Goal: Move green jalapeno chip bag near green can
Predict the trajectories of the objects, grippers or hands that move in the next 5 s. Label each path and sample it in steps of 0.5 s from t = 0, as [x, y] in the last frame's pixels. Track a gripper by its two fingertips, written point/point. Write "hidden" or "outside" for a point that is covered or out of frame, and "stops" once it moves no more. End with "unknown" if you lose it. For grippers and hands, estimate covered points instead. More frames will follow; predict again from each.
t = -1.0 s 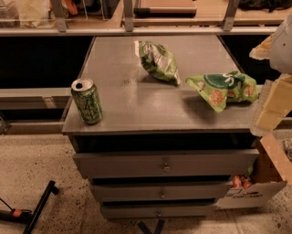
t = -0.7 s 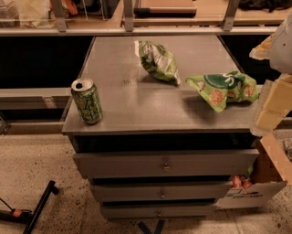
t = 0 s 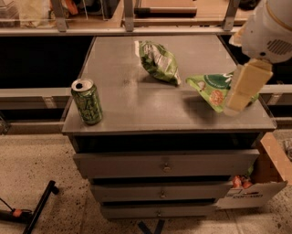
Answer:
robot gripper: [230, 113]/[230, 42] [207, 95]/[208, 29] [189, 80]/[191, 18] [182, 76]/[187, 16] [174, 72]/[184, 15] [167, 70]/[179, 16] [159, 70]/[173, 24] [152, 70]/[165, 33] [146, 72]/[156, 43] [144, 68]/[150, 50] [146, 63]/[150, 50]

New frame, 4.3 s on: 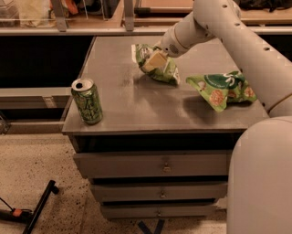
green jalapeno chip bag: [156, 64] [157, 62] [157, 60] [156, 56] [147, 50] [133, 50] [122, 52] [112, 55] [106, 56] [102, 59] [94, 82]
robot gripper: [143, 69]/[150, 50] [145, 65]/[150, 50] [148, 60]/[150, 49] [148, 55]/[148, 47] [139, 49]/[140, 41] [124, 50]/[125, 42] [112, 53]/[112, 44] [102, 56]/[102, 47] [95, 58]/[95, 49] [93, 59]/[92, 49] [94, 79]/[97, 22]

